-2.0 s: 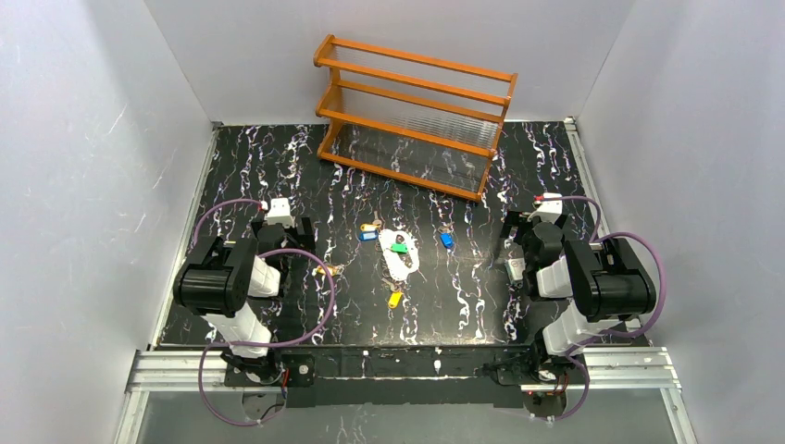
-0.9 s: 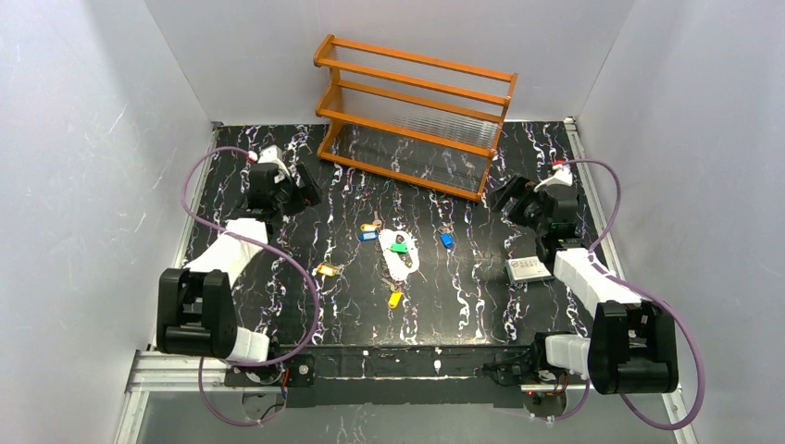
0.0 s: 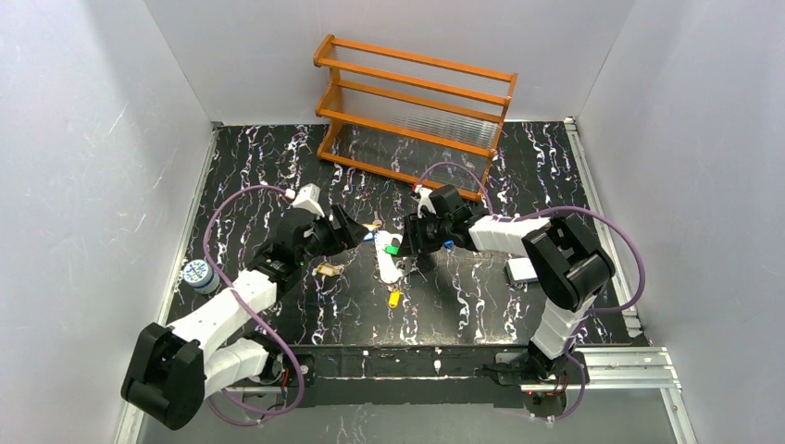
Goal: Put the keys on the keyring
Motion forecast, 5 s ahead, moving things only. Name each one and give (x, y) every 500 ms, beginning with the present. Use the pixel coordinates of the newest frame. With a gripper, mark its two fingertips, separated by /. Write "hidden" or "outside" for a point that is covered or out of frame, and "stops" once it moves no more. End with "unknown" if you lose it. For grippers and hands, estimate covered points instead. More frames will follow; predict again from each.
robot's left gripper: (344, 236)/(366, 228) (340, 254)/(363, 248) (353, 268)/(369, 262) (361, 271)/(374, 267) (358, 275)/(369, 271) (354, 274)/(365, 269) (359, 278)/(370, 272) (357, 279)/(367, 274) (359, 278)/(368, 274) (361, 268)/(371, 267) (362, 267)/(371, 267)
robot's right gripper: (398, 253)/(410, 251) (413, 242)/(430, 239) (437, 239)/(449, 241) (405, 265)/(415, 264) (388, 260)/(397, 259) (396, 258)/(406, 256) (392, 254)/(401, 252) (377, 268)/(382, 267) (377, 274)/(377, 274) (381, 272)/(381, 272) (385, 271)/(385, 271)

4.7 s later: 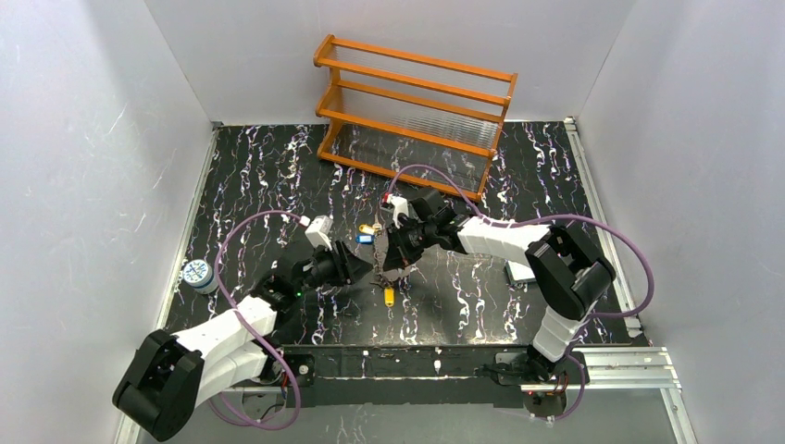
large silver keyring plate: (390, 258) (392, 258) (392, 259) (392, 260) (392, 260) (392, 260) (392, 260) (392, 261) (391, 263) (392, 268) (394, 274)
robot's left gripper: (362, 265)/(372, 265) (362, 272)/(370, 272) (362, 277)/(370, 276) (363, 283)/(370, 281) (365, 279)/(374, 276) (363, 275)/(374, 274) (361, 271)/(372, 270) (361, 274)/(372, 273) (363, 275)/(374, 274) (372, 273)/(380, 275) (373, 260)/(380, 266)

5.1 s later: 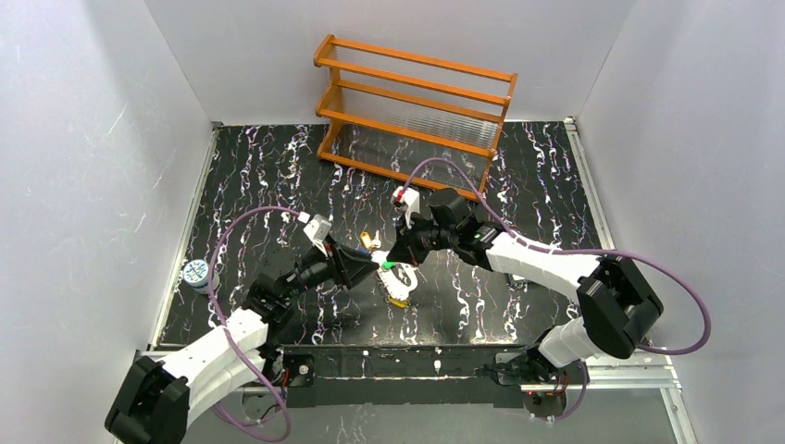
robot's left gripper: (372, 256)/(379, 263) (369, 265)/(377, 268) (364, 278)/(373, 278) (365, 279)/(375, 278) (366, 253)/(378, 260) (364, 255)/(376, 267) (374, 266)/(381, 282) (378, 267)/(382, 280) (381, 271)/(382, 274) stops
robot's right gripper: (387, 257)/(387, 257) (390, 268)/(391, 267) (391, 281)/(400, 277) (390, 284)/(397, 281) (402, 279)/(409, 277) (407, 276)/(415, 274) (412, 268)/(421, 265) (416, 265)/(426, 263) stops

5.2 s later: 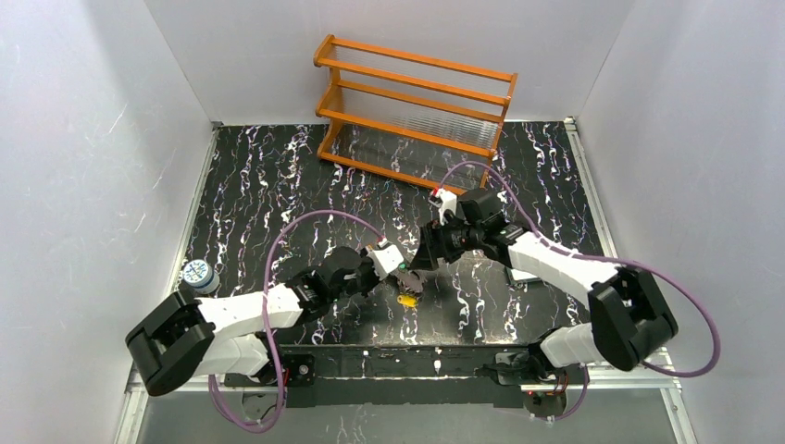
key with yellow tag: (407, 300) (412, 303) (412, 312) (410, 317) (409, 318) (408, 317) (403, 314) (397, 314) stops
robot's left gripper: (384, 267)/(385, 268) (389, 262)/(390, 264) (397, 270)/(398, 272) (400, 275)/(401, 277) (401, 277)/(402, 278) (398, 273)/(399, 275) (396, 240)/(405, 256) (388, 236)/(394, 252) (387, 251)/(392, 274) (395, 259)/(398, 272) (400, 266)/(402, 277)
robot's right gripper: (411, 264)/(428, 256) (414, 262)/(426, 241) (410, 270)/(410, 255) (406, 279)/(405, 264) (401, 278)/(400, 273) (398, 271)/(398, 271) (400, 266)/(400, 266) (398, 264)/(398, 264) (404, 260)/(404, 260) (406, 265)/(406, 265) (405, 268)/(405, 268)

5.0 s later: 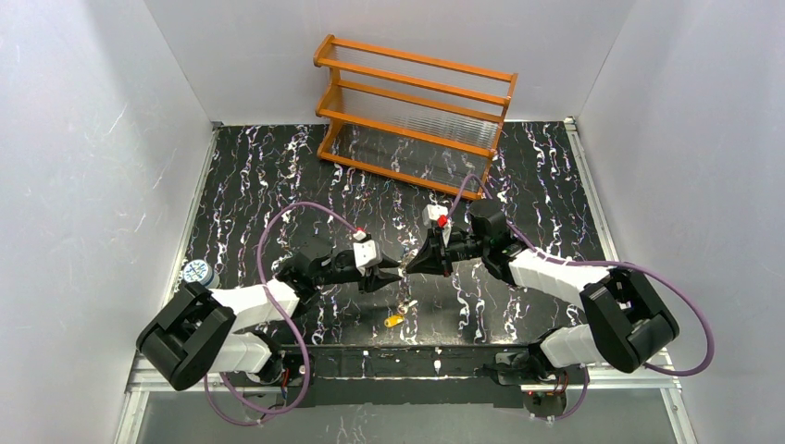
key with yellow tag: (396, 319) (396, 319) (420, 328) (414, 313) (406, 316) (400, 316) (400, 317) (399, 319) (398, 313) (398, 299) (409, 297)
key with green tag: hidden hidden (413, 283) (409, 281) (407, 283) hidden hidden hidden hidden (390, 262) (395, 275)
key with blue labelled tag: hidden hidden (394, 250) (385, 249) (389, 246) hidden hidden hidden hidden hidden (365, 264)
key with orange-yellow tag: hidden hidden hidden hidden hidden hidden hidden hidden hidden (365, 239) (363, 258)
robot's left gripper: (400, 266)/(403, 277) (406, 271)/(406, 274) (405, 267)/(405, 269) (401, 264)/(401, 266) (401, 264)/(401, 266) (401, 265)/(402, 267) (402, 265)/(402, 267) (390, 246)/(398, 267) (377, 239)/(393, 259) (368, 235)/(388, 253) (354, 229)/(373, 241)
robot's right gripper: (405, 269)/(405, 269) (404, 268)/(404, 268) (405, 267)/(406, 251) (407, 267)/(406, 258) (406, 268)/(405, 261) (404, 268)/(403, 262) (403, 263)/(403, 263) (405, 266)/(405, 266) (404, 256)/(404, 256) (382, 239)/(382, 239) (376, 258)/(376, 258)

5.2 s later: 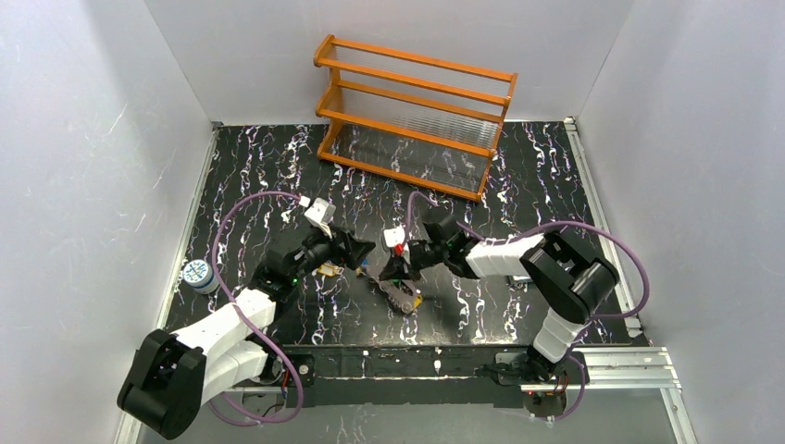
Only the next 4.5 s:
large silver keyring plate: (395, 291) (411, 301) (419, 307) (420, 307) (418, 298) (415, 286) (415, 282) stops
key with green tag: (397, 283) hidden hidden hidden hidden (418, 280) stops
key with blue labelled tag: (365, 264) (378, 285) (375, 285) (378, 285) (383, 276) (390, 263) (392, 256) (392, 251) stops
key with orange-yellow tag: (361, 270) (373, 279) (375, 280) hidden hidden (384, 270) (386, 266) (388, 261) (392, 260) hidden
robot's left gripper: (355, 231)/(374, 242) (364, 250)/(377, 267) (381, 271)/(387, 291) (387, 278)/(391, 294) (380, 263)/(388, 279) (360, 261)/(381, 268) (367, 270)/(386, 264) (365, 268)/(385, 263) (365, 266)/(387, 259) (374, 265)/(392, 257)
robot's right gripper: (379, 277)/(379, 277) (399, 296)/(399, 296) (400, 292)/(400, 292) (400, 291)/(400, 291) (397, 277)/(397, 277) (398, 269)/(398, 269) (400, 266)/(400, 266) (393, 262)/(404, 240) (416, 224)/(442, 215) (431, 253)/(444, 256)

